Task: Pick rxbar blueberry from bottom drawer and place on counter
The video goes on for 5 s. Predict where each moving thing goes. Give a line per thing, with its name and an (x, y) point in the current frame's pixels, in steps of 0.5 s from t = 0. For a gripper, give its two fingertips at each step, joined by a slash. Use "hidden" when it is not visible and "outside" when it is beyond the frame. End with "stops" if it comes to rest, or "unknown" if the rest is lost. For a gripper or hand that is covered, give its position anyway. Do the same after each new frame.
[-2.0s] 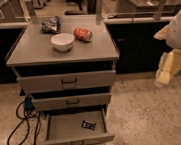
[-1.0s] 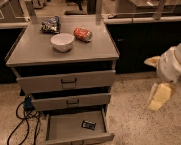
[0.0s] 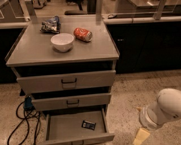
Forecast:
robot gripper: (137, 108)/(135, 144) (138, 111)/(136, 144) (128, 112)/(131, 143) (115, 113)/(124, 142) (104, 113)/(117, 143) (106, 113)/(118, 144) (111, 114)/(119, 144) (118, 118)/(124, 144) (118, 117)/(123, 144) (118, 108)/(121, 138) (118, 100)/(119, 130)

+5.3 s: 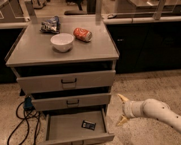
robot gripper: (117, 94)/(117, 125) (106, 102)/(106, 131) (96, 111)/(98, 139) (90, 119)/(92, 144) (91, 120)/(95, 144) (92, 122)/(97, 144) (90, 117)/(95, 141) (88, 111)/(93, 137) (89, 110)/(93, 136) (89, 109)/(91, 133) (89, 106)/(91, 130)

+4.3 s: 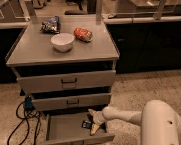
dark blue rxbar: (89, 125) (89, 125) (89, 125) (89, 125) (89, 125) (89, 125) (89, 125) (89, 124) (88, 120) (93, 113) (96, 110)
robot gripper: (88, 109)/(91, 135) (89, 107)/(91, 131) (89, 107)/(90, 130) (88, 108)/(89, 131) (89, 109)/(90, 131) (89, 110)/(90, 131) (89, 113)/(90, 131) (88, 115)/(89, 129) (88, 116)/(88, 124) (93, 110)/(93, 117) (96, 107)/(96, 114)

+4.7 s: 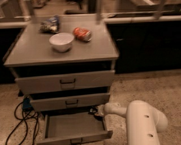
dark blue rxbar: (95, 111) (96, 110) (98, 109) (101, 107) (105, 107) (108, 106) (115, 101) (115, 102) (121, 104) (126, 106) (125, 105)
robot gripper: (95, 108)/(95, 114) (96, 107)/(96, 113) (97, 107)/(97, 112) (100, 106)/(101, 110) (104, 106)/(104, 110) (107, 106)/(107, 108) (114, 103)/(115, 100) (115, 104)/(115, 101) (120, 108)/(120, 104) (125, 111)/(125, 107) (123, 110)/(124, 106)

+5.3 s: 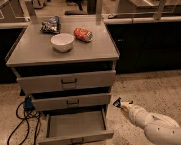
dark blue rxbar: (122, 104) (112, 97) (108, 91) (105, 82) (98, 62) (90, 35) (85, 23) (72, 32) (67, 37) (69, 39) (72, 40)
robot gripper: (121, 108)/(122, 105) (111, 102)/(112, 99) (106, 98)/(107, 94) (103, 89)/(103, 85) (96, 70)/(96, 65) (89, 43)/(89, 38) (85, 32)/(84, 27) (71, 38)/(70, 34) (66, 40)/(65, 37) (68, 42)/(68, 38) (71, 43)/(71, 40)

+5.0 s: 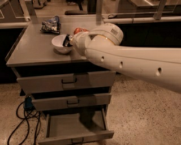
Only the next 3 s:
dark blue rxbar: (72, 40) (78, 38) (81, 36) stops
white bowl: (63, 44) (64, 43) (67, 41) (69, 45) (66, 47) (61, 48) (57, 50)
red soda can: (83, 35) (83, 35) (83, 35) (85, 31) (86, 30) stops
robot gripper: (71, 43)/(71, 40) (77, 41)/(76, 38) (80, 40)/(80, 36) (80, 40)/(80, 36) (81, 41)/(79, 33) (82, 43)/(77, 28) (83, 44)/(75, 23)

